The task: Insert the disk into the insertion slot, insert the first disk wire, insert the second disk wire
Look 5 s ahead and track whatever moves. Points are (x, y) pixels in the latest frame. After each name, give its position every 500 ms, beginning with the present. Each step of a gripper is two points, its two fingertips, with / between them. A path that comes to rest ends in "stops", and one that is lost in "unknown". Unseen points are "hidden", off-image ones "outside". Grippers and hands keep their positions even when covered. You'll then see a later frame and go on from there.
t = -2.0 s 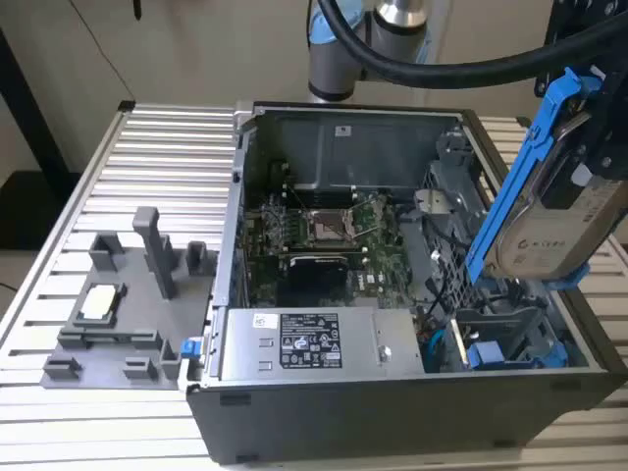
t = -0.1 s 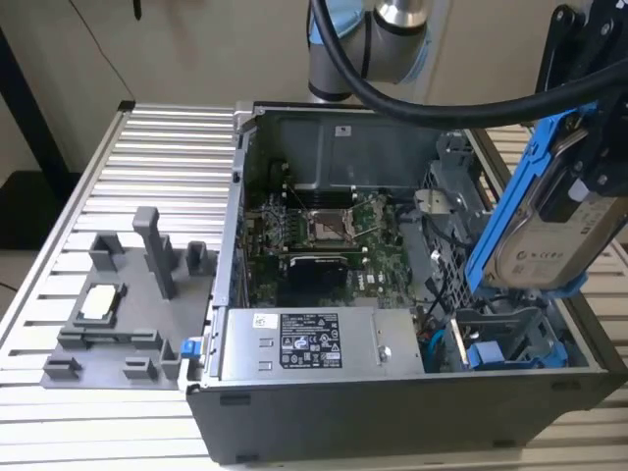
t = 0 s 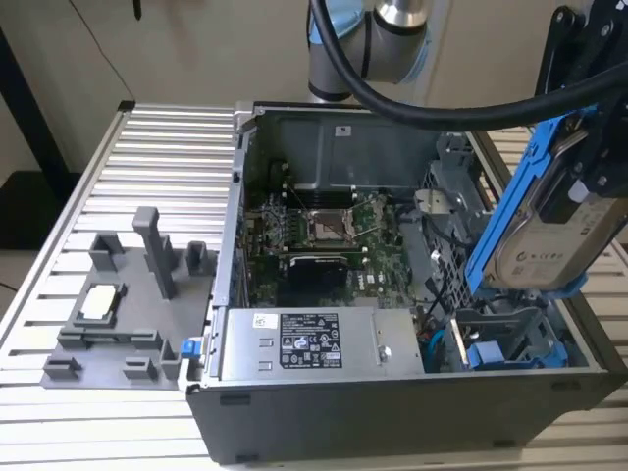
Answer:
hard disk in blue caddy: (567, 201) (566, 207) (565, 212) (564, 217) (563, 222) (561, 227) (559, 232) (557, 236) (556, 241) (554, 246) (551, 250)
gripper: (512, 201)/(522, 219) (511, 206)/(521, 224) (510, 210)/(520, 228) (509, 214)/(519, 232) (508, 218)/(518, 236) (507, 222)/(516, 240) (505, 226)/(515, 244) (504, 229)/(513, 247) (502, 233)/(511, 251) (500, 238)/(509, 255) (498, 242)/(507, 260)

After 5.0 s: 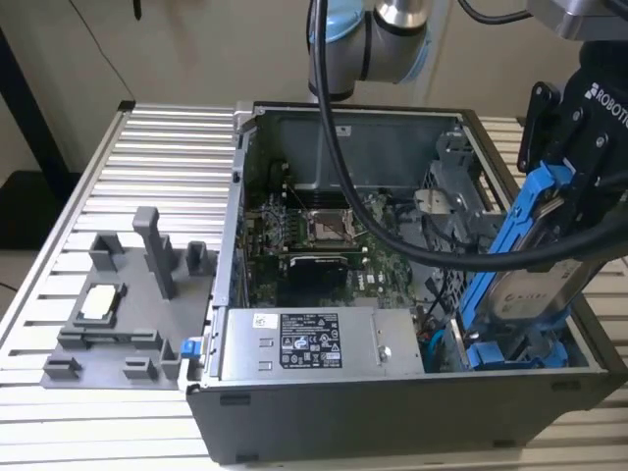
hard disk in blue caddy: (551, 250) (549, 255) (548, 258) (547, 262) (546, 265) (545, 267) (544, 269) (542, 272) (540, 276) (536, 281) (534, 283)
gripper: (498, 242)/(507, 260) (496, 245)/(505, 263) (496, 248)/(504, 266) (497, 251)/(506, 269) (497, 254)/(505, 272) (496, 256)/(504, 274) (494, 257)/(502, 275) (493, 259)/(501, 276) (490, 262)/(498, 279) (486, 267)/(493, 284) (483, 270)/(490, 287)

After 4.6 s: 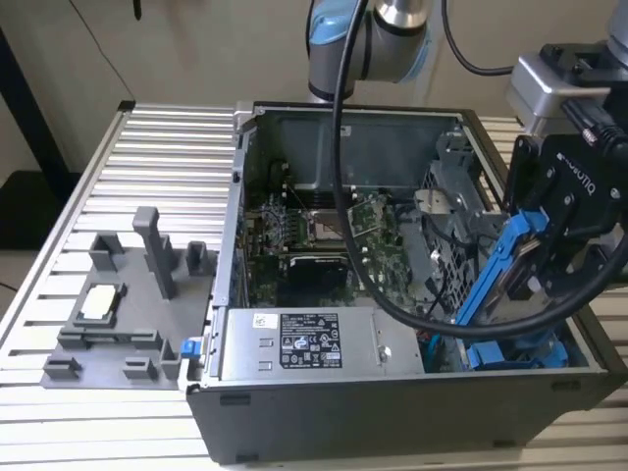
hard disk in blue caddy: (535, 282) (534, 283) (523, 298) (498, 331) stops
gripper: (485, 268)/(493, 285) (483, 270)/(490, 287) (483, 270)/(490, 287) (482, 267)/(492, 290) (485, 264)/(495, 287) (490, 263)/(501, 286) (502, 262)/(513, 284) (510, 259)/(522, 281) (508, 254)/(519, 276) (514, 251)/(526, 273) (514, 249)/(528, 270)

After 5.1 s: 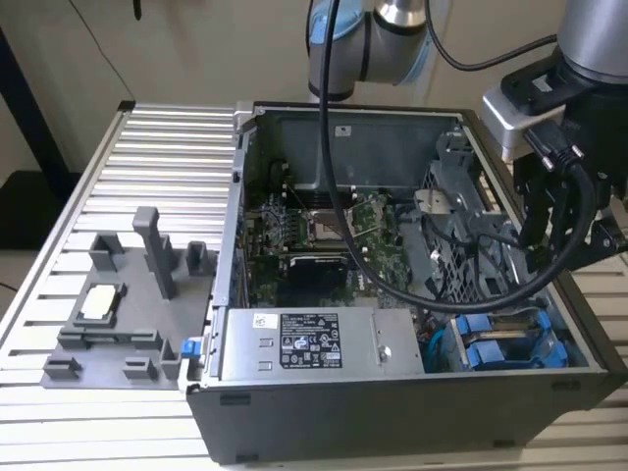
gripper: (514, 248)/(527, 269) (514, 253)/(529, 274) (514, 253)/(529, 274) (515, 253)/(529, 273) (519, 260)/(524, 267) (519, 260)/(524, 267) (519, 260)/(524, 267) (521, 261)/(525, 268) (523, 265)/(527, 271) (528, 267)/(532, 274) (531, 268)/(536, 274)

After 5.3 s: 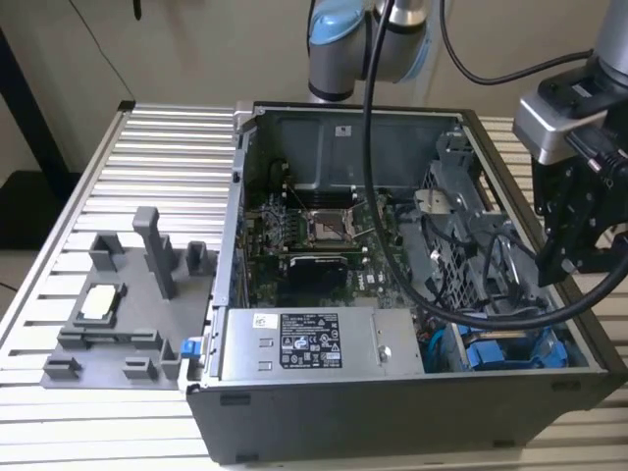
black disk cable: (498, 236) (490, 240) (483, 244) (481, 246) (483, 245) (490, 240) stops
gripper: (530, 268)/(534, 275) (518, 269)/(522, 275) (507, 269)/(511, 276) (500, 269)/(504, 276) (504, 269)/(509, 276) (516, 270)/(520, 277) (523, 271)/(528, 277) (517, 270)/(521, 277) (514, 266)/(518, 273) (514, 269)/(517, 275) (516, 277)/(520, 284)

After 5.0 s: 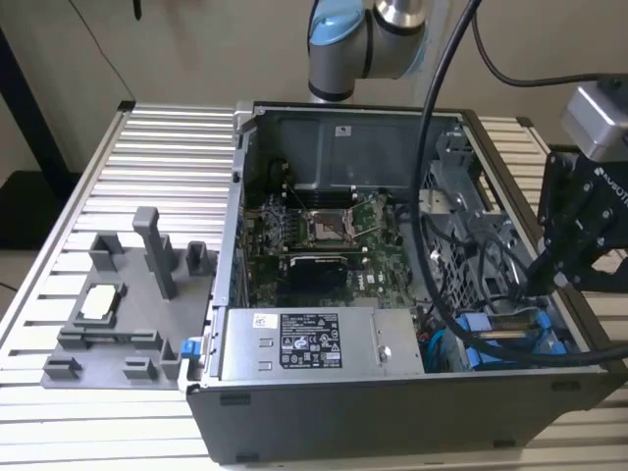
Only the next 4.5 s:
gripper: (516, 277)/(520, 284) (514, 283)/(518, 290) (511, 286)/(514, 293) (510, 287)/(514, 294) (510, 288)/(513, 295) (508, 291)/(511, 298) stops

